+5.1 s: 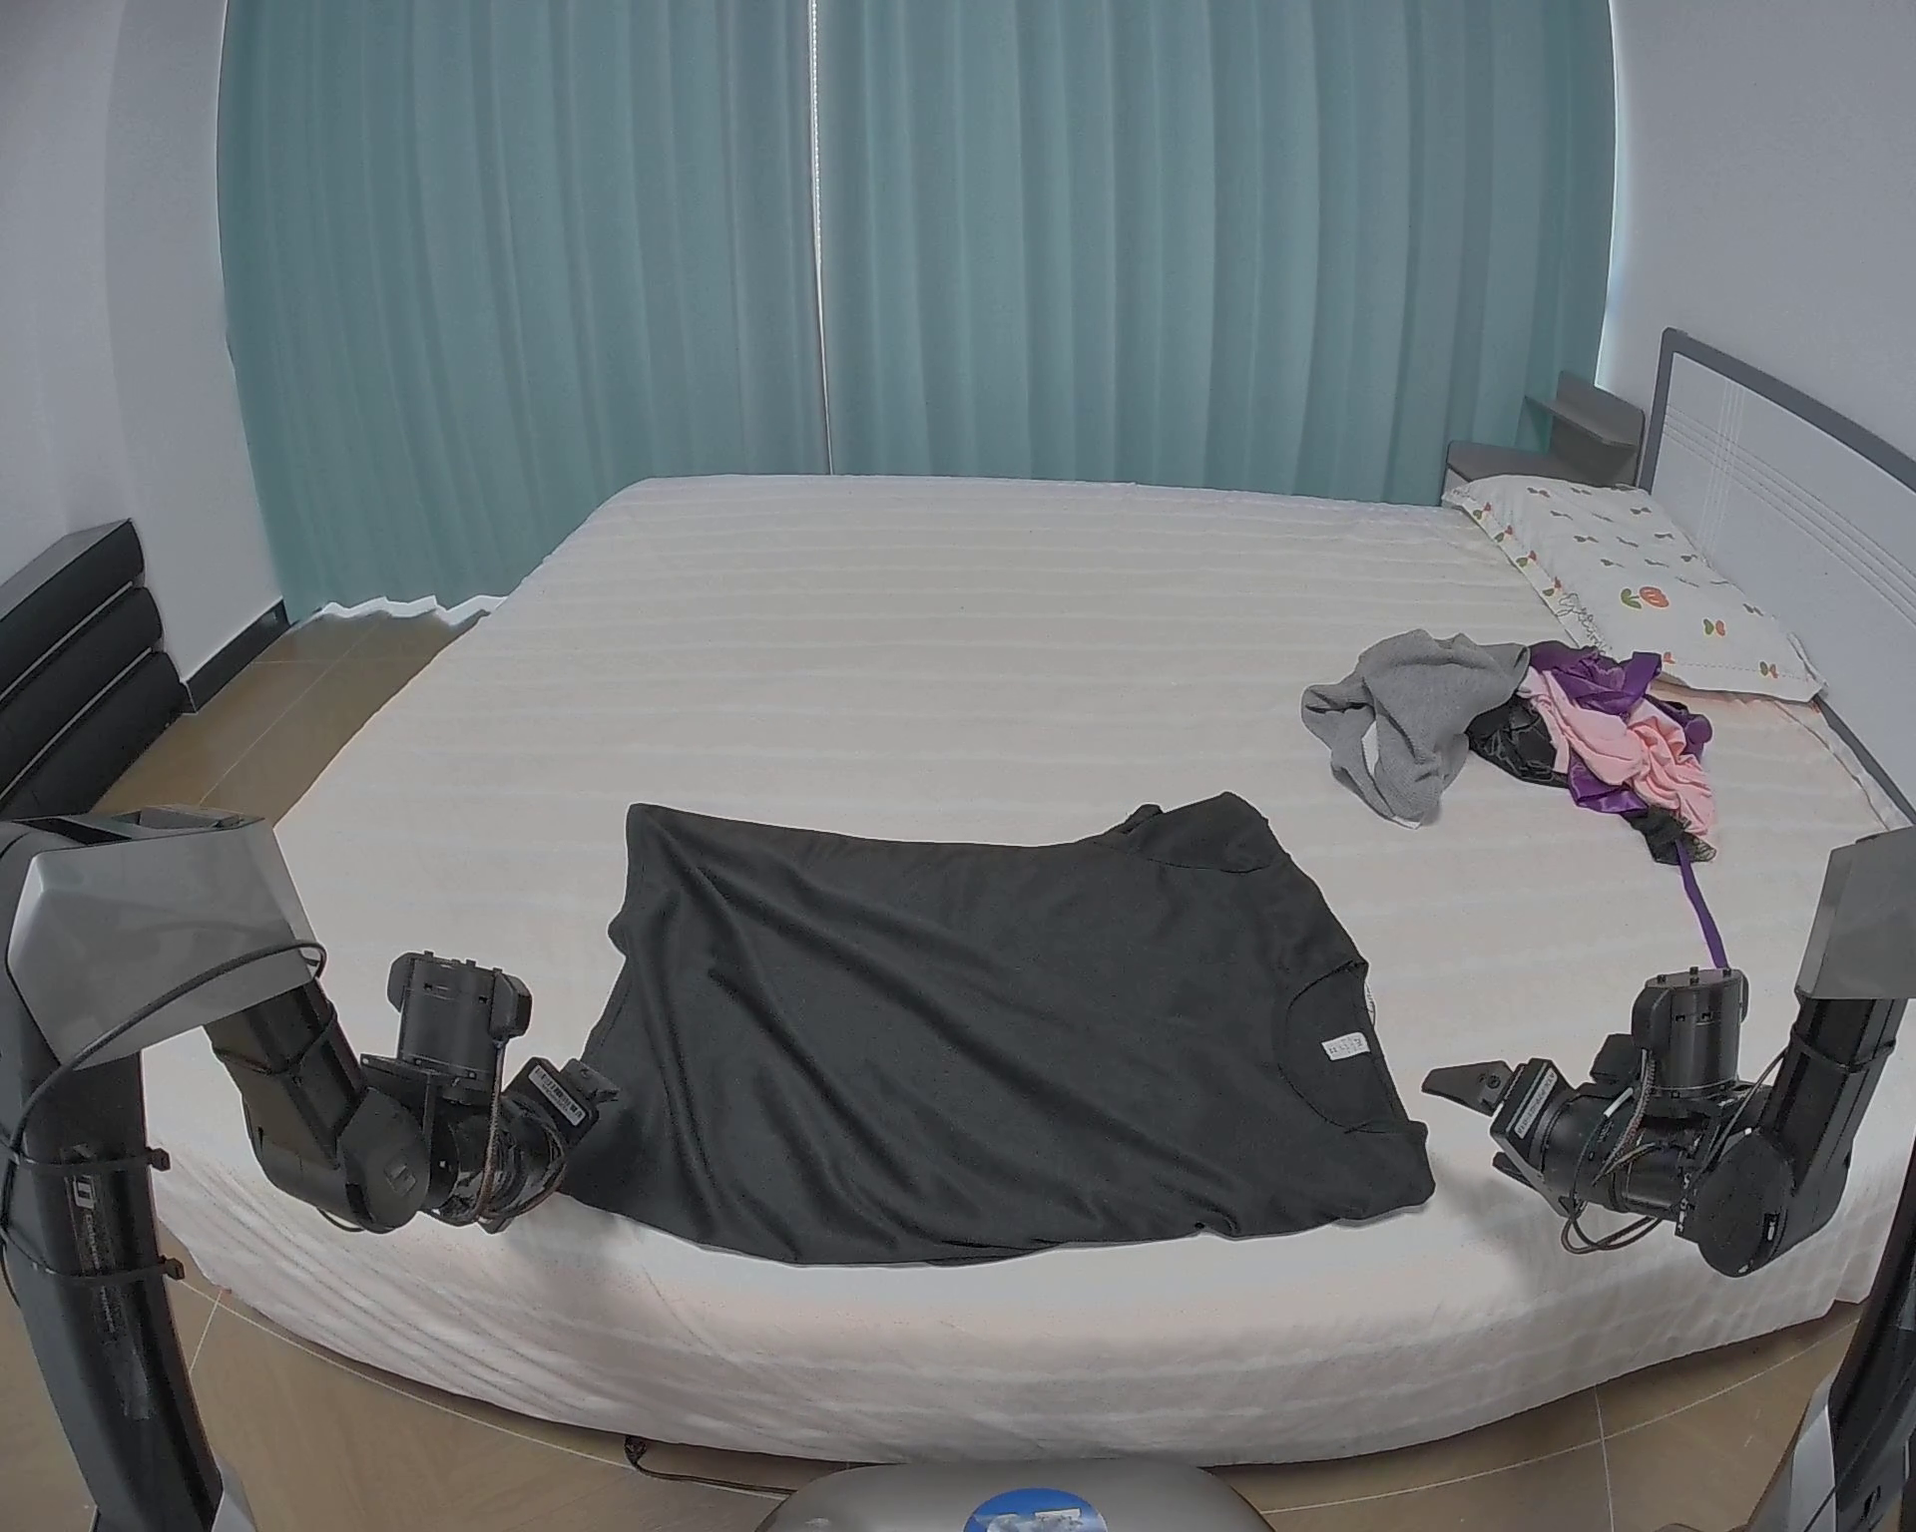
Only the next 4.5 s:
black T-shirt: [982, 1029] [978, 1031] [974, 1034] [971, 1033] [961, 1014] [946, 984] stops
robot's left gripper: [528, 1187]/[608, 1095] [555, 1174]/[561, 1168] [531, 1191]/[536, 1187] [528, 1184]/[534, 1179] [512, 1144]/[517, 1139] stops
robot's right gripper: [1429, 1087]/[1497, 1162] [1421, 1098]/[1491, 1170] [1357, 1128]/[1436, 1187] [1378, 1130]/[1383, 1133] [1369, 968]/[1374, 972] [1328, 817]/[1333, 822] [1251, 826]/[1312, 879] [1276, 876]/[1353, 943] [1237, 995]/[1322, 1051] [1216, 1018]/[1303, 1072]

